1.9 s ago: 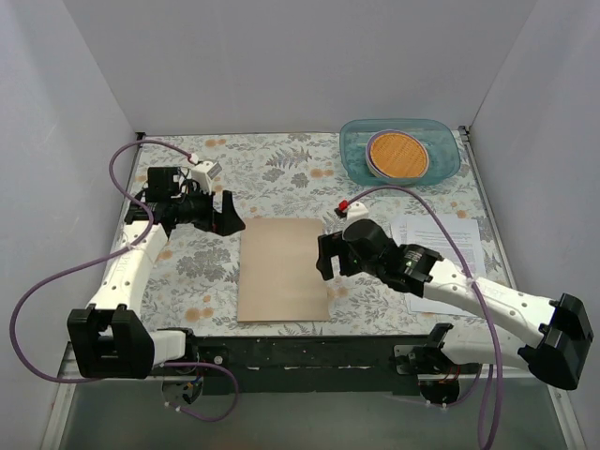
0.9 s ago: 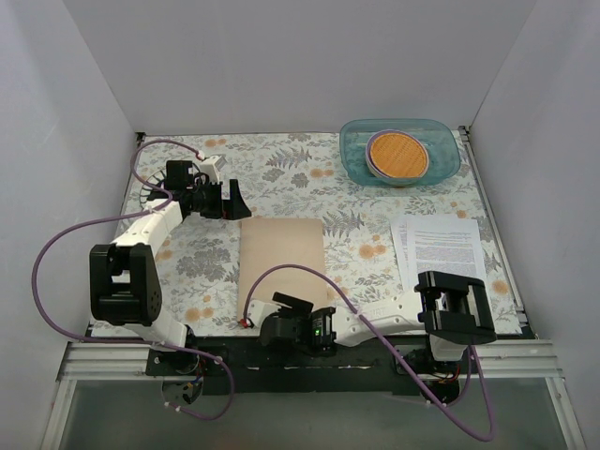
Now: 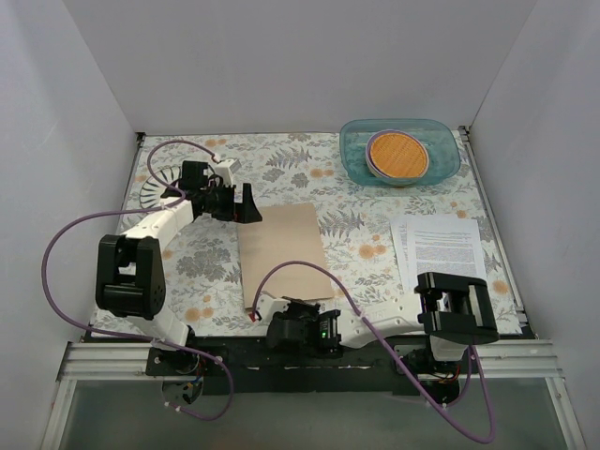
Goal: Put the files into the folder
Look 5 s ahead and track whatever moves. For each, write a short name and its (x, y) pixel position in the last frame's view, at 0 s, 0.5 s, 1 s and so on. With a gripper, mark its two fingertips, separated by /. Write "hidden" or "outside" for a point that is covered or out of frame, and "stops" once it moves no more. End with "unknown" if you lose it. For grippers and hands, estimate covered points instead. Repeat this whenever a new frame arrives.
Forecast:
tan folder: (283, 255) (282, 253) (282, 253) (283, 252) (286, 249) (293, 248) (298, 250) (300, 249) (300, 244) (310, 222) (314, 231)
robot's left gripper: (240, 215)/(262, 218) (243, 204)/(266, 207) (241, 192)/(265, 194) (239, 202)/(264, 204) (242, 209)/(266, 211) (246, 223)/(268, 225) (246, 229)/(268, 230) (245, 232)/(267, 234) (247, 232)/(269, 236) (233, 157)/(255, 156) (229, 181)/(250, 176)
robot's right gripper: (298, 299)/(298, 299) (297, 301)/(319, 279) (299, 322)/(307, 314) (294, 315)/(303, 309) (305, 294)/(315, 290) (322, 277)/(339, 276) (324, 279)/(338, 281) (332, 273)/(337, 275) (331, 267)/(331, 267) (330, 228)/(330, 228) (300, 269)/(300, 269)

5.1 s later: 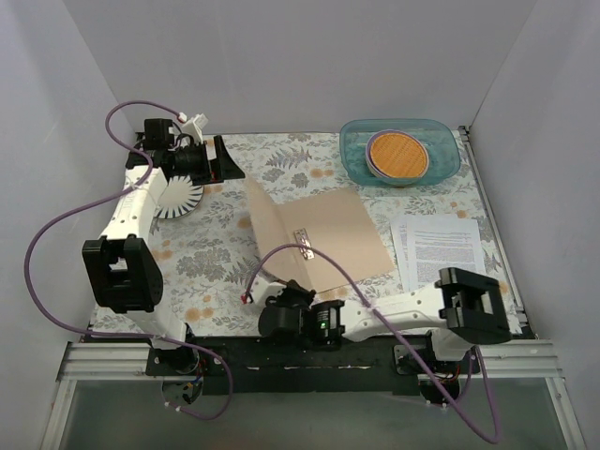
tan folder: (314, 237) (292, 247) (284, 251) stops
robot's left gripper: (224, 180)/(245, 174) (206, 168)/(228, 163) (209, 184)/(230, 179) (274, 206)/(294, 210) (323, 213)/(343, 221) (358, 224)/(379, 228) (384, 234)/(404, 234) (391, 236)/(411, 236) (394, 238)/(415, 237) (395, 237)/(417, 234) (401, 238)/(413, 235)
robot's right gripper: (291, 280)/(291, 280) (263, 295)/(264, 294) (269, 284)/(286, 262) (372, 221)/(398, 222) (431, 241)/(455, 252) (458, 253)/(478, 268) (462, 263)/(481, 279) (461, 262)/(478, 278) (460, 260)/(475, 275) (457, 261)/(472, 275) (455, 262)/(469, 276)

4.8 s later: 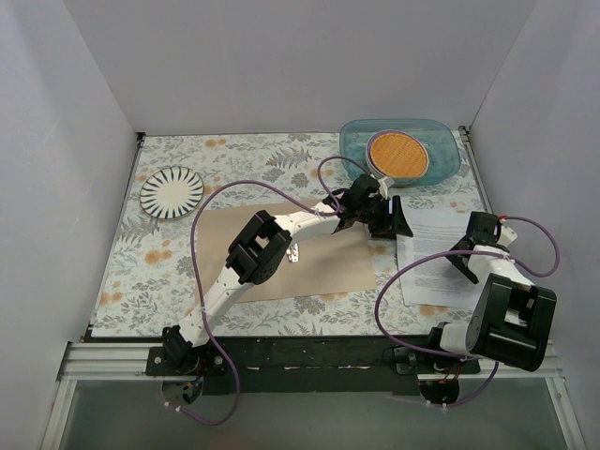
printed white paper: (442, 257) (441, 256) (440, 252) (428, 230) (405, 196) (376, 167) (370, 181) (371, 191) (374, 199) (370, 205) (343, 188)
robot's left gripper: (401, 238)/(413, 235) (406, 237)/(409, 236) (404, 231)/(404, 231) (407, 193)/(408, 193) (396, 192)/(397, 193) (333, 169)/(334, 171) (328, 185)/(329, 186) (326, 188)/(326, 189) (332, 195)/(332, 196) (326, 167)/(332, 174) (185, 164)/(214, 168)
robot's right gripper: (455, 262)/(470, 276) (453, 263)/(468, 276) (450, 264)/(465, 279) (446, 266)/(463, 282) (438, 239)/(457, 256) (402, 207)/(416, 204) (404, 205)/(404, 202) (405, 202)/(404, 196) (404, 192)/(403, 181) (399, 198)/(399, 198) (355, 180)/(355, 180)

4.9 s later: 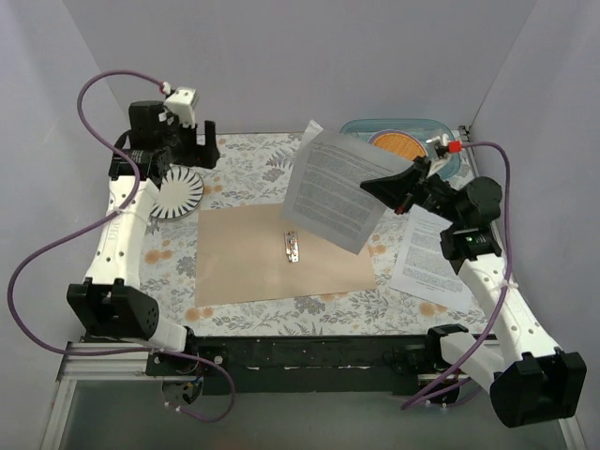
tan folder: (283, 251) (283, 251) (283, 251) (289, 255) (297, 267) (301, 275) stops
printed white paper: (343, 188) (342, 192) (341, 198) (349, 195) (361, 194) (357, 208) (335, 227) (315, 243) (308, 240) (307, 247) (302, 254)
robot's left gripper: (192, 148)/(223, 153) (205, 209)/(225, 210) (252, 209)/(269, 212) (273, 224)/(288, 229) (291, 240)/(305, 246) (246, 171)/(263, 173) (230, 214)/(245, 218) (222, 221)/(236, 227) (220, 227)/(234, 233) stops
robot's right gripper: (362, 181)/(362, 181) (348, 186)/(348, 186) (353, 192)/(353, 192) (363, 185)/(363, 185) (377, 182)/(377, 182) (366, 195)/(366, 195) (338, 204)/(338, 204) (321, 219)/(321, 219) (311, 217)/(311, 217) (308, 227)/(308, 227) (301, 234)/(301, 234)

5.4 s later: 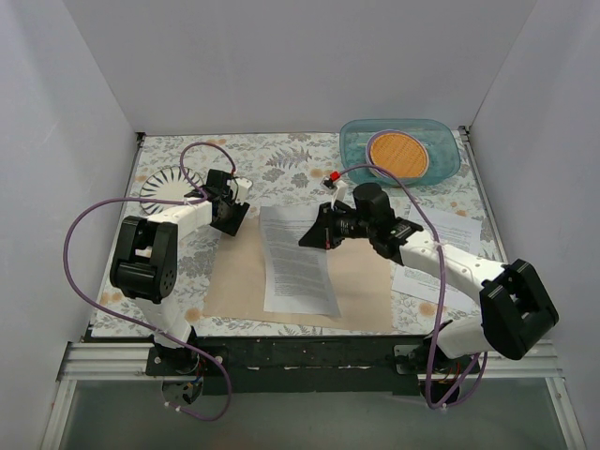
printed white paper: (297, 261) (289, 262) (283, 260) (276, 260) (277, 270) (278, 276) (275, 274) (273, 273) (273, 272) (271, 272) (267, 272)
robot's left gripper: (223, 226)/(235, 231) (223, 226)/(234, 232) (225, 228)/(234, 232) (226, 232)/(233, 235) (228, 233)/(234, 236) (225, 233)/(237, 239) (204, 249)/(216, 255) (207, 247)/(217, 252) stops
robot's right gripper: (299, 240)/(299, 240) (297, 238)/(297, 238) (292, 237)/(292, 237) (284, 233)/(284, 233) (283, 254)/(283, 254) (286, 257)/(286, 257) (284, 247)/(284, 247) (285, 253)/(289, 252) (290, 264)/(294, 264) (298, 268)/(298, 268) (292, 266)/(292, 266)

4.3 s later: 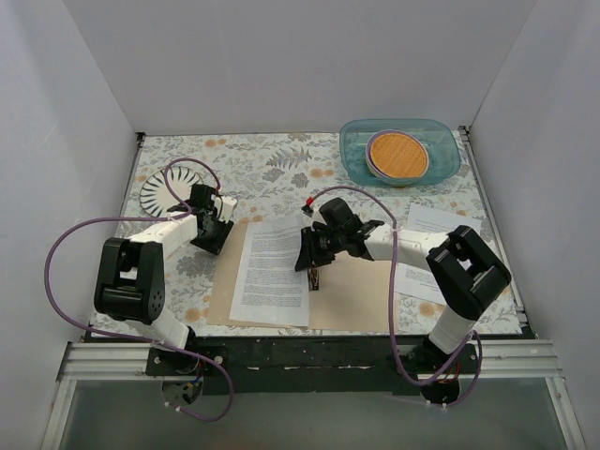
printed white paper: (273, 272) (269, 272) (265, 272) (261, 273) (262, 274) (262, 273) (264, 269) (266, 265) (263, 266) (263, 269) (268, 270)
robot's right gripper: (295, 268)/(299, 267) (297, 268)/(297, 268) (290, 268)/(290, 268) (283, 271)/(283, 271) (292, 273)/(292, 273) (288, 274)/(288, 274) (286, 272)/(286, 272) (295, 265)/(295, 265) (289, 268)/(289, 268) (292, 270)/(292, 270) (297, 269)/(297, 269)

